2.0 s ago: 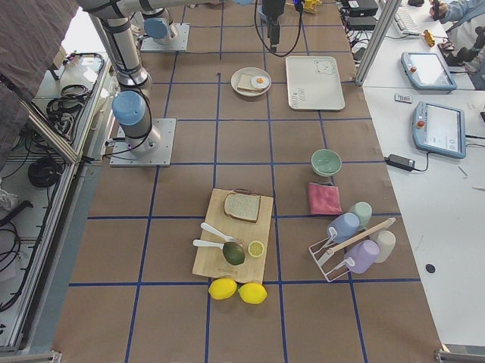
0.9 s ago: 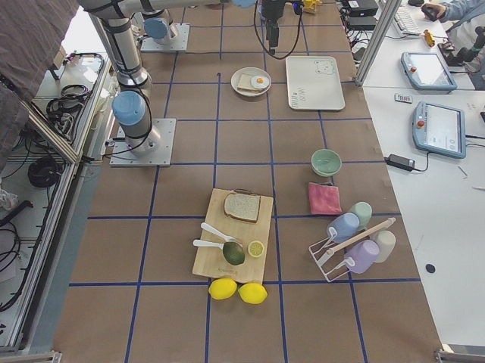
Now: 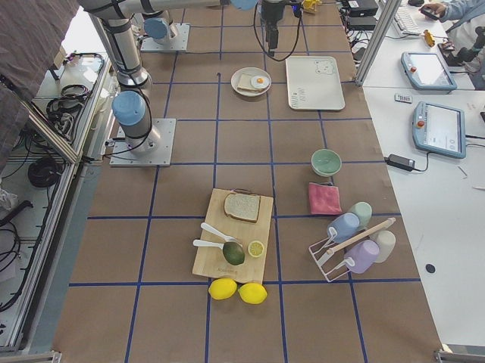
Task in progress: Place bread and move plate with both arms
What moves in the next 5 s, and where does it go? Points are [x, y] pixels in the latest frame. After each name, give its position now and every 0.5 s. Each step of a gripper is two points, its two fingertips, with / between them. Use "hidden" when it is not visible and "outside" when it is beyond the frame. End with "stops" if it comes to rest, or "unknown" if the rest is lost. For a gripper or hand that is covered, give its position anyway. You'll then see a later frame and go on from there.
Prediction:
robot's right gripper: [269, 42]/[271, 56] [268, 39]/[273, 54] [271, 38]/[276, 53] [275, 36]/[280, 51] [274, 60]/[277, 74] [266, 114]/[265, 129] [259, 166]/[259, 182] [250, 185]/[250, 200] [245, 190]/[245, 202] [243, 192]/[243, 202] [242, 194]/[242, 202]

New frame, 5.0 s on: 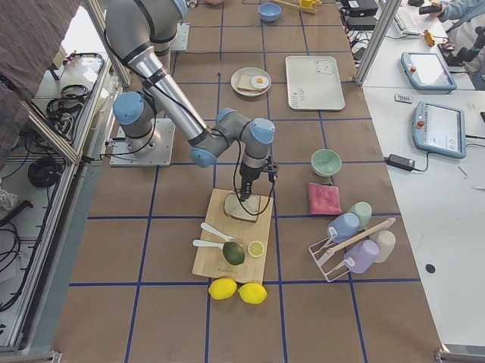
slice of bread: [242, 206] [242, 206] [246, 197] [250, 186] [252, 147] [253, 103] [253, 83] [252, 81] stops
robot's right gripper: [242, 194]/[242, 202] [241, 197]/[241, 201] [241, 198]/[241, 199] [248, 180]/[248, 181] [261, 132]/[261, 132] [255, 86]/[254, 87] [254, 69]/[254, 70] [252, 68]/[252, 69] [251, 69]/[251, 70] [251, 69]/[251, 70] [258, 59]/[255, 68]

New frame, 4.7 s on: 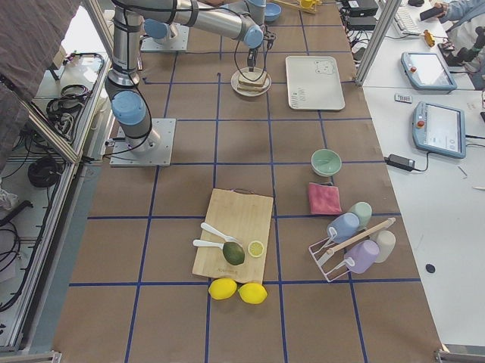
robot's left gripper: outside outside outside/[252, 0] [256, 10]/[257, 18] [254, 27]/[256, 34] [256, 39]/[258, 46] [259, 49]/[260, 58] [257, 62]/[258, 69] [254, 67]/[256, 73] [254, 72]/[254, 72] [256, 69]/[256, 69]
robot's right gripper: [253, 67]/[251, 71] [263, 54]/[260, 66] [274, 52]/[275, 66] [275, 52]/[281, 66] [275, 45]/[280, 60] [271, 40]/[274, 55] stops

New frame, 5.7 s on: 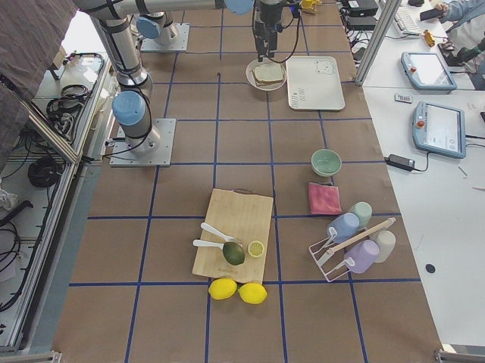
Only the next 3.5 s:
slice of bread: [268, 72] [285, 65] [298, 62] [303, 68] [309, 74] [312, 78] stops
white plate with bread and fried egg: [266, 74] [281, 67] [294, 64] [301, 71] [307, 77] [311, 81] stops
robot's left gripper: [261, 62]/[261, 63] [276, 53]/[277, 53] [294, 53]/[294, 53] [307, 61]/[308, 61] [307, 67]/[307, 67] [305, 61]/[308, 64] [299, 39]/[303, 46] [287, 13]/[290, 21]

